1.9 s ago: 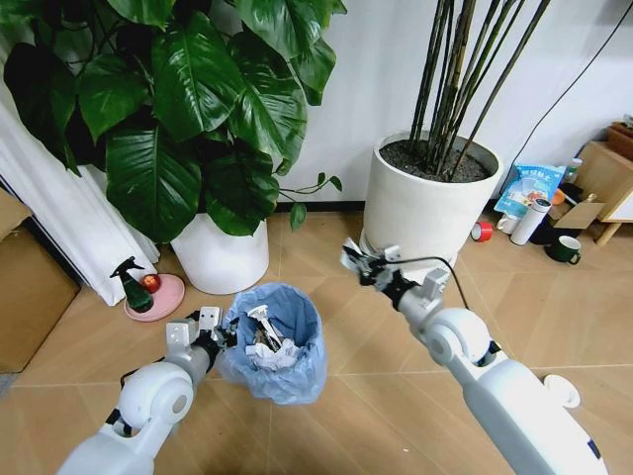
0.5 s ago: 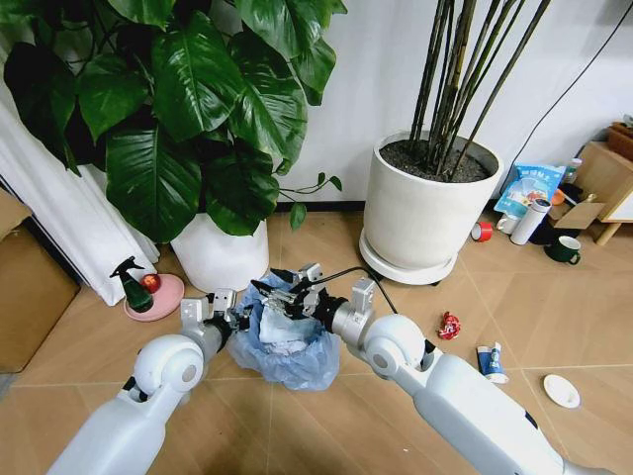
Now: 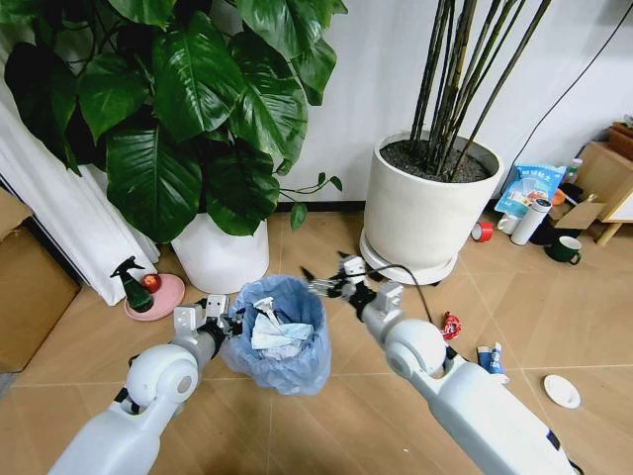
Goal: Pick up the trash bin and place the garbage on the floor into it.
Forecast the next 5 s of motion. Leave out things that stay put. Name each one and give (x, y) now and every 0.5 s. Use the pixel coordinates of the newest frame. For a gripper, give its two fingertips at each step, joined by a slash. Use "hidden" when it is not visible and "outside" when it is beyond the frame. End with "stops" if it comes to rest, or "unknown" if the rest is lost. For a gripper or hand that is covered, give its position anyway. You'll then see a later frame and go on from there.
trash bin with blue liner: (278, 334) (276, 335) (277, 338) (279, 340) (281, 342) stops
light blue face mask: (279, 333) (277, 334) (279, 337) (280, 339) (282, 340) (281, 344) stops
crushed red can: (450, 326) (446, 326) (425, 326) (396, 327) (383, 327) (380, 327) (380, 327) (380, 327) (379, 327) (380, 327) (383, 317)
crushed blue and white paper cup: (492, 363) (488, 363) (482, 362) hidden (416, 364) hidden hidden hidden hidden hidden hidden
round white lid: (562, 391) (557, 390) (534, 391) (505, 392) (486, 392) stops
robot's left gripper: (243, 311)/(243, 311) (240, 312)/(240, 312) (241, 316)/(242, 316) (244, 317)/(244, 317) (244, 319)/(244, 319) (243, 323)/(244, 323) stops
robot's right gripper: (336, 253)/(304, 267) (387, 269)/(354, 279) (394, 276)/(362, 285) (400, 281)/(368, 290) (409, 304)/(378, 307) (400, 321)/(372, 319) (397, 322)/(371, 318) (392, 322)/(367, 316) (384, 322)/(373, 320) (381, 323)/(377, 322) (386, 316)/(382, 315)

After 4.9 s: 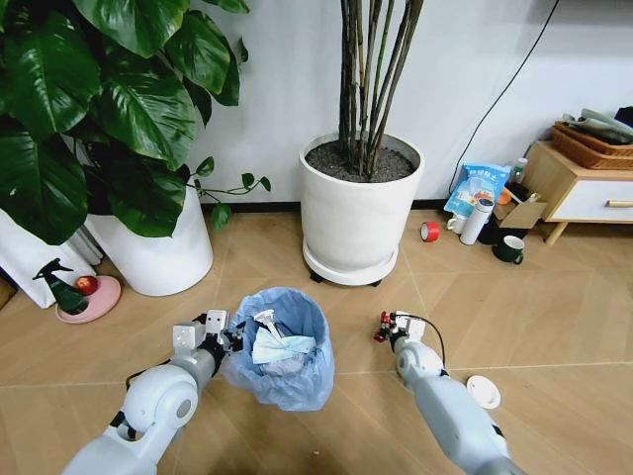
trash bin with blue liner: (280, 348) (278, 339) (281, 329) (286, 322) (290, 322) (291, 322) (285, 327) (288, 330) stops
light blue face mask: (281, 347) (279, 338) (282, 329) (287, 322) (290, 320) (299, 310) (295, 315) (296, 318) stops
crushed red can: (384, 327) (381, 278) (333, 252) (304, 258) (302, 276) (316, 314) (312, 320) (312, 323) stops
robot's left gripper: (243, 325)/(243, 325) (241, 317)/(241, 317) (240, 304)/(240, 304) (256, 300)/(256, 300) (258, 298)/(258, 298) (258, 299)/(258, 299) (253, 303)/(253, 303) stops
robot's right gripper: (386, 322)/(383, 321) (380, 270)/(377, 270) (331, 225)/(327, 227) (297, 261)/(293, 264) (297, 274)/(283, 283) (304, 262)/(275, 279) (415, 279)/(384, 286) (446, 336)/(416, 335) (440, 349)/(410, 346) (422, 357)/(394, 353) (415, 360)/(401, 357)

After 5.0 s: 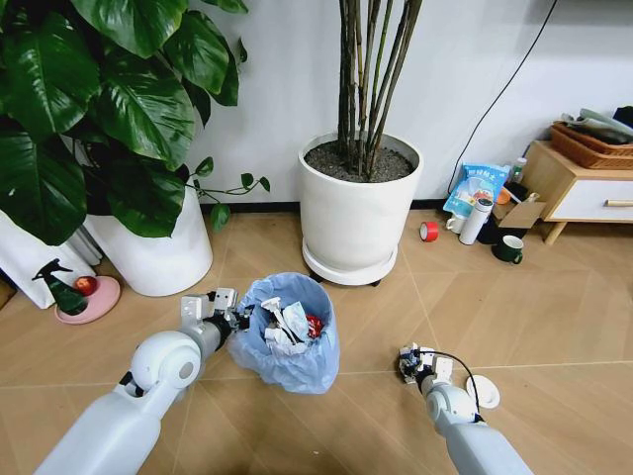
crushed blue and white paper cup: (411, 363) (418, 346) (414, 267) (341, 243) (293, 275) (294, 322) (298, 332) (301, 332) (302, 334) stops
robot's right gripper: (415, 360)/(401, 357) (416, 346)/(412, 345) (419, 255)/(415, 256) (319, 231)/(314, 233) (285, 271)/(276, 276) (294, 270)/(268, 286) (367, 254)/(335, 263) (472, 311)/(438, 308) (513, 382)/(477, 370) (519, 404)/(483, 387) (515, 402)/(480, 385)

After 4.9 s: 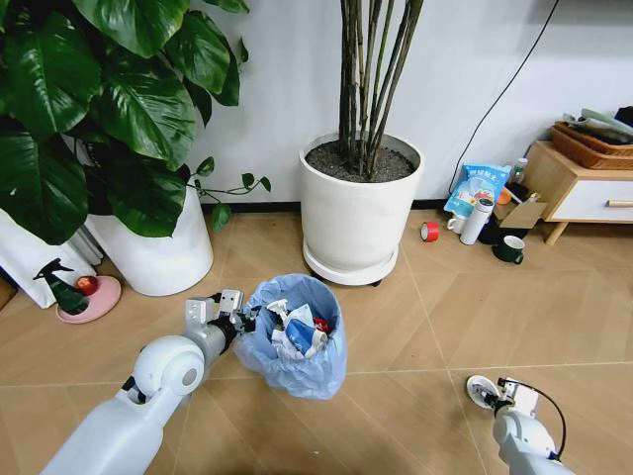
round white lid: (483, 392) (482, 391) (480, 388) (479, 375) (479, 348) (432, 262) (328, 247) (295, 280) (298, 292) (301, 304) (303, 314)
robot's right gripper: (516, 402)/(481, 386) (510, 403)/(478, 387) (494, 399)/(480, 392) (486, 397)/(486, 397) (489, 358)/(489, 358) (451, 252)/(451, 252) (325, 244)/(325, 244) (303, 270)/(298, 273) (312, 269)/(290, 282) (380, 246)/(346, 259) (404, 259)/(368, 270)

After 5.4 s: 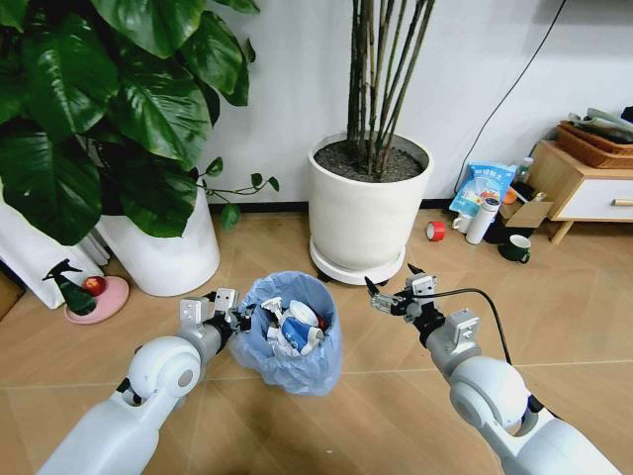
robot's right gripper: (405, 266)/(368, 278) (405, 270)/(368, 282) (405, 272)/(369, 284) (407, 276)/(371, 289) (406, 280)/(370, 293) (409, 282)/(372, 295) (408, 286)/(371, 299) (411, 286)/(374, 299) (416, 287)/(379, 299) (430, 288)/(392, 299) (430, 289)/(392, 301)

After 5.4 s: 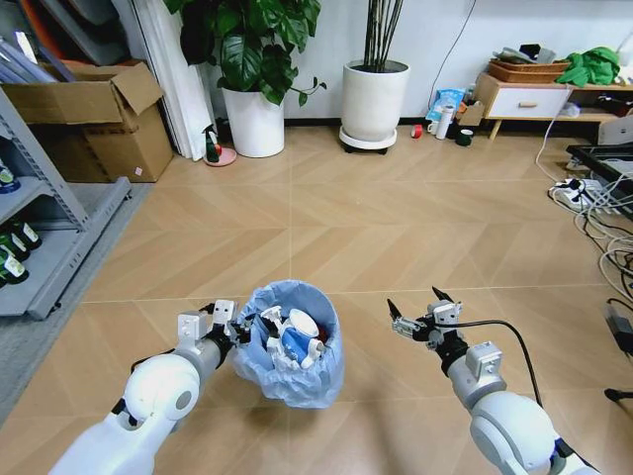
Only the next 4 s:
trash bin with blue liner: (290, 343) (274, 342) (231, 335) (234, 339) (236, 343) stops
light blue face mask: (294, 332) (276, 331) (230, 326) (232, 329) stops
crushed blue and white paper cup: (302, 346) (285, 344) (240, 334) stops
round white lid: (304, 324) (284, 323) (231, 320) (233, 323) (234, 327) stops
robot's left gripper: (253, 317)/(253, 317) (243, 315)/(243, 315) (188, 332)/(189, 332) (189, 345)/(189, 345) (194, 344)/(194, 344) (187, 346)/(200, 340) (168, 342)/(202, 326) (154, 311)/(198, 310) (130, 310)/(179, 312)
robot's right gripper: (429, 290)/(391, 301) (432, 287)/(393, 299) (435, 290)/(396, 301) (440, 289)/(401, 300) (441, 289)/(401, 300) (440, 289)/(401, 300) (448, 285)/(408, 295) (539, 290)/(487, 289) (590, 302)/(530, 295)

